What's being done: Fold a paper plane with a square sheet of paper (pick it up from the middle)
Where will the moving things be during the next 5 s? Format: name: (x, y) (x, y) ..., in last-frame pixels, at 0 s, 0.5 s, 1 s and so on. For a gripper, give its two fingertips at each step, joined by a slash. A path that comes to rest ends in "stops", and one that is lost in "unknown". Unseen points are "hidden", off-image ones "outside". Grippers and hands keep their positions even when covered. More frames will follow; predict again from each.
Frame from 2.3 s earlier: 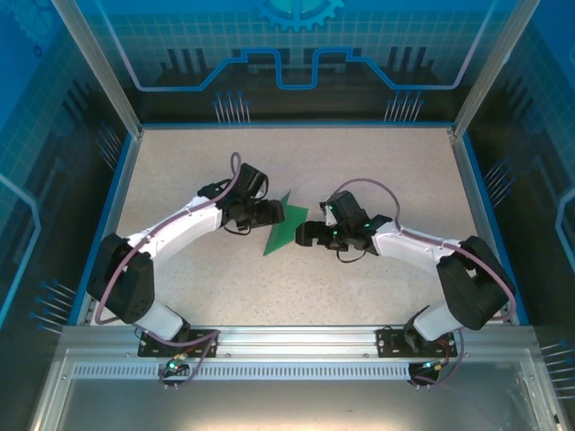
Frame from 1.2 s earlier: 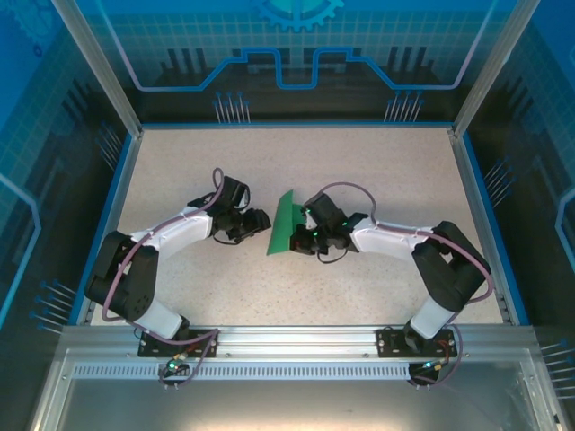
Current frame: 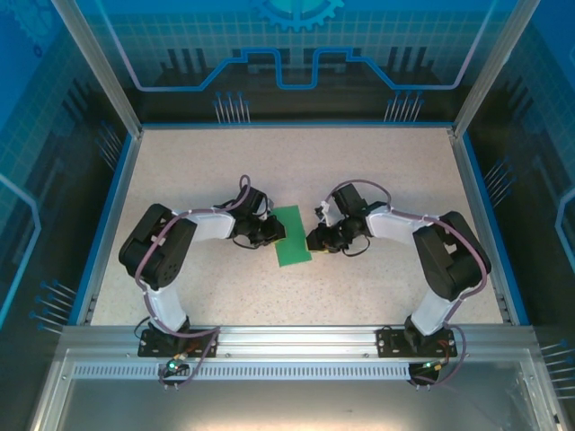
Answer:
green sheet of paper: (291, 235) (291, 234) (289, 231) (289, 231) (289, 231) (288, 231) (286, 230) (284, 230) stops
robot's left gripper: (281, 239)/(284, 237) (281, 238)/(285, 236) (281, 234)/(287, 231) (281, 234)/(287, 231) (281, 234)/(287, 231) (281, 234)/(287, 231) (281, 235)/(286, 232) (278, 236)/(285, 233) (275, 222)/(280, 219) (275, 227)/(279, 225) (275, 228)/(279, 227)
robot's right gripper: (306, 249)/(312, 250) (307, 253)/(319, 256) (303, 255)/(316, 259) (307, 258)/(311, 260) (306, 255)/(312, 257) (306, 254)/(311, 255) (303, 250)/(303, 251) (293, 244)/(294, 244) (302, 252)/(303, 252) (302, 251)/(303, 251) (281, 237)/(282, 238)

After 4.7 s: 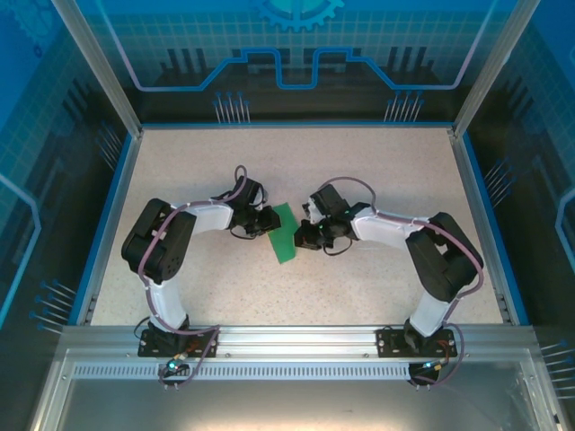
robot's right gripper: (295, 245)/(296, 246) (279, 240)/(280, 240) (278, 240)/(279, 240) (277, 240)/(279, 240) (277, 240)/(278, 240) (276, 240)/(277, 240) (279, 241)/(280, 241) (279, 241)/(280, 242) (278, 240)/(279, 240) stops

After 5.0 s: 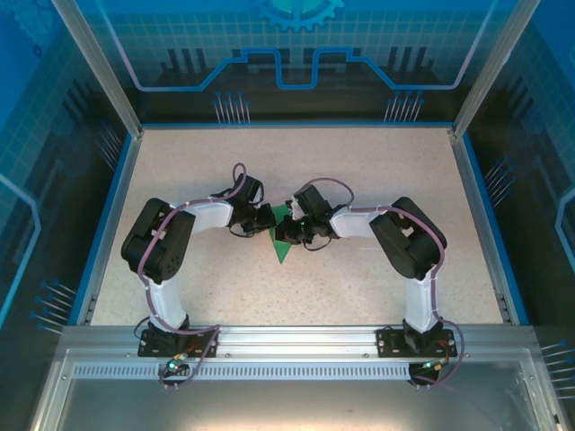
robot's left gripper: (271, 226)/(273, 226) (272, 226)/(274, 225) (272, 226)/(274, 225) (272, 226)/(274, 225) (271, 225)/(273, 225) (272, 221)/(274, 220) (270, 238)/(271, 237) (273, 237)/(273, 236) stops

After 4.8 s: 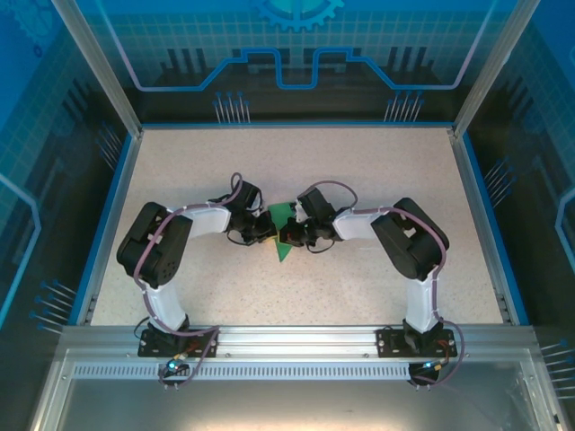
robot's right gripper: (280, 241)/(280, 241) (284, 247)/(284, 247) (285, 248)/(285, 248) (285, 248)/(285, 248) (285, 247)/(287, 248) (281, 249)/(282, 249) (280, 252)/(281, 252) (279, 249)/(282, 249) (286, 243)/(292, 244) stops

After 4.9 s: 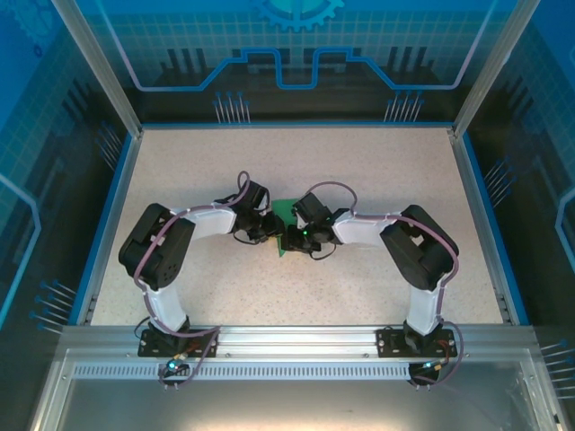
robot's left gripper: (277, 236)/(283, 233) (281, 226)/(286, 224) (278, 225)/(283, 223) (274, 228)/(283, 229) (277, 228)/(283, 229) (281, 229)/(281, 229) (281, 228)/(281, 228) stops
robot's right gripper: (284, 247)/(291, 248) (287, 248)/(292, 249) (287, 248)/(292, 249) (286, 247)/(292, 249) (286, 247)/(292, 249) (286, 246)/(292, 249) (286, 244)/(293, 247) (287, 240)/(294, 244) (289, 235)/(295, 238) stops

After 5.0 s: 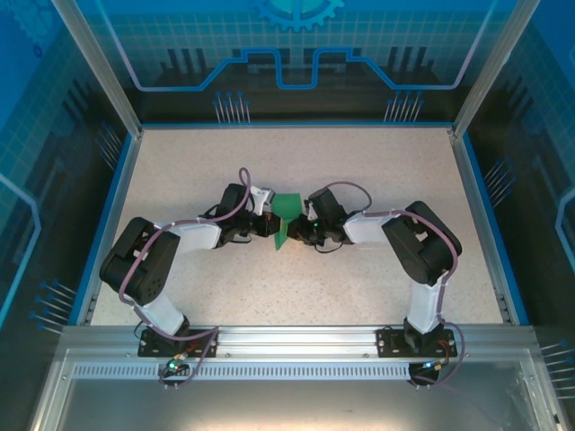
robot's left gripper: (281, 223)/(281, 224) (291, 235)/(291, 235) (298, 229)/(298, 229) (290, 227)/(290, 226) (287, 227)/(287, 226) (284, 231)/(285, 231) (286, 229)/(287, 229) (284, 224)/(284, 224) (281, 228)/(281, 228) stops
robot's right gripper: (288, 234)/(292, 237) (307, 226)/(314, 228) (317, 230)/(324, 232) (307, 231)/(313, 233) (300, 228)/(300, 229) (296, 225)/(297, 225) (305, 230)/(311, 232) (304, 231)/(310, 232) (294, 234)/(300, 234) (287, 238)/(290, 238) (284, 242)/(287, 242)

